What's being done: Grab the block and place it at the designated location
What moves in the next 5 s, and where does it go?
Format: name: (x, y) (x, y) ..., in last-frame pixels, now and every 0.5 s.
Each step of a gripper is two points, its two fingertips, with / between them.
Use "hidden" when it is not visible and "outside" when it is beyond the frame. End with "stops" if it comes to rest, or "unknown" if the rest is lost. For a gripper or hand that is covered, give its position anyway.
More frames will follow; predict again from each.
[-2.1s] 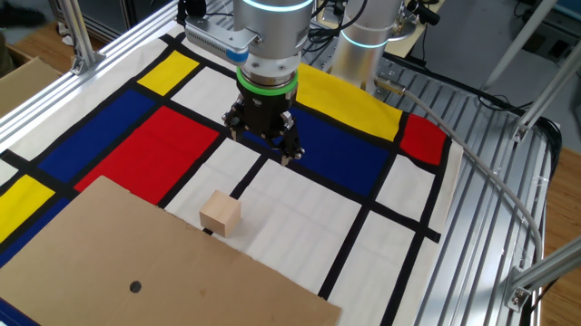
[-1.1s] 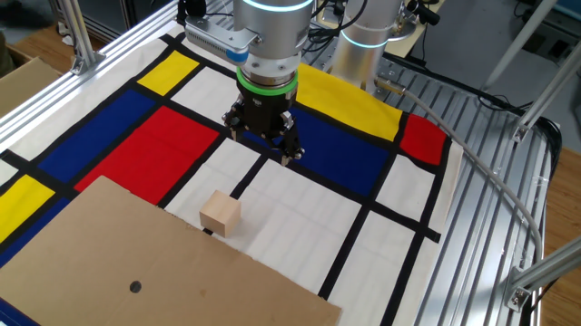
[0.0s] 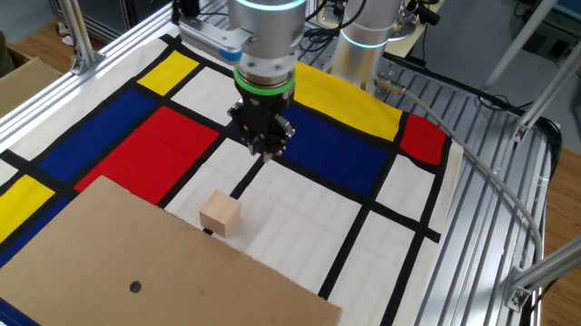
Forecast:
black robot gripper: (252, 153)/(266, 161) (257, 156)/(261, 159) (254, 158)/(258, 161) (245, 169)/(249, 171) (225, 188)/(229, 191) (212, 201)/(217, 203) (212, 203)/(217, 205) (212, 205)/(216, 207) (210, 204)/(219, 210) (205, 200)/(227, 213) (201, 198)/(232, 216)

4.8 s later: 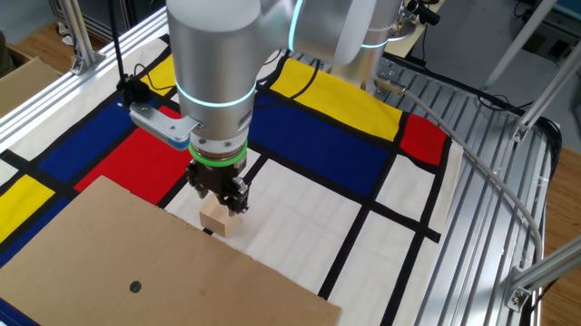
black robot gripper: (202, 197)/(231, 215) (200, 198)/(233, 218) (199, 198)/(234, 220) (200, 202)/(234, 223) (200, 206)/(234, 227) (201, 208)/(233, 228) stops

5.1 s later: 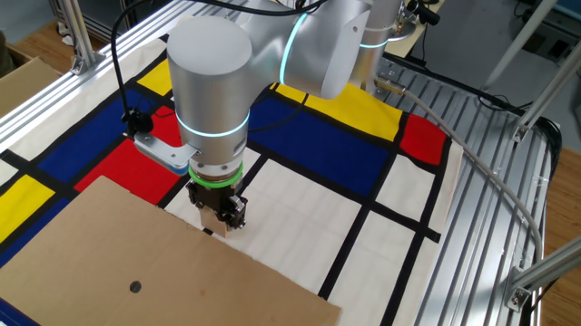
wooden block: (221, 215) (220, 213) (219, 207) (219, 207) (220, 207) (220, 207) (196, 225) (173, 247) (160, 257) (142, 269) (135, 274)
black robot gripper: (202, 211)/(230, 229) (201, 209)/(230, 228) (200, 202)/(230, 220) (200, 202)/(230, 221) (201, 203)/(231, 221) (201, 203)/(231, 221) (177, 219)/(209, 239) (154, 240)/(185, 262) (140, 250)/(171, 273) (123, 263)/(153, 286) (116, 269)/(145, 293)

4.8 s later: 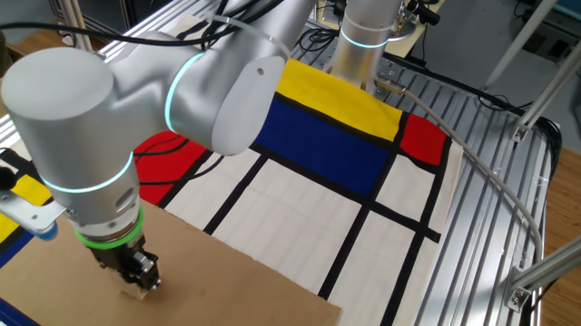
black robot gripper: (116, 268)/(145, 292) (116, 271)/(144, 294) (115, 273)/(143, 297) (115, 276)/(142, 299) (114, 278)/(142, 302) (114, 278)/(142, 302) (114, 278)/(142, 302) (113, 277)/(143, 302) (110, 275)/(146, 305) (107, 272)/(148, 304) (104, 262)/(148, 296)

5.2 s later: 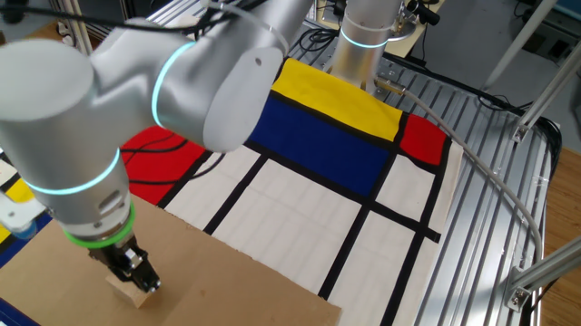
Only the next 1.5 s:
black robot gripper: (103, 258)/(148, 292) (99, 243)/(147, 276) (101, 237)/(143, 266) (125, 229)/(142, 242)

